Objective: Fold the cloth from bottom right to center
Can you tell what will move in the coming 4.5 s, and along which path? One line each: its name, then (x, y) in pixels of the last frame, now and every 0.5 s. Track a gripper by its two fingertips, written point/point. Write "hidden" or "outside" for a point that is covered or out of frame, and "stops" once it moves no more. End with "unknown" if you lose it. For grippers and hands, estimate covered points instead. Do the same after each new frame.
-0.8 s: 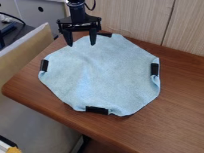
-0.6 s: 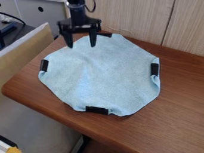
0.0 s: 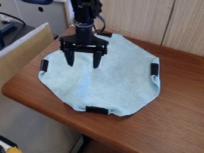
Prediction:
light blue cloth: (102, 74) (102, 74) (102, 75) (102, 76) (102, 75) (101, 71) (102, 63) (103, 59) stops
black robot gripper: (71, 66)/(95, 68) (68, 85)/(93, 87) (74, 102)/(96, 105) (81, 117)/(98, 120) (86, 118)/(96, 120) (87, 100)/(92, 102) (93, 63)/(98, 64) (99, 56)/(104, 56) (93, 61)/(106, 62) (90, 59)/(110, 59)

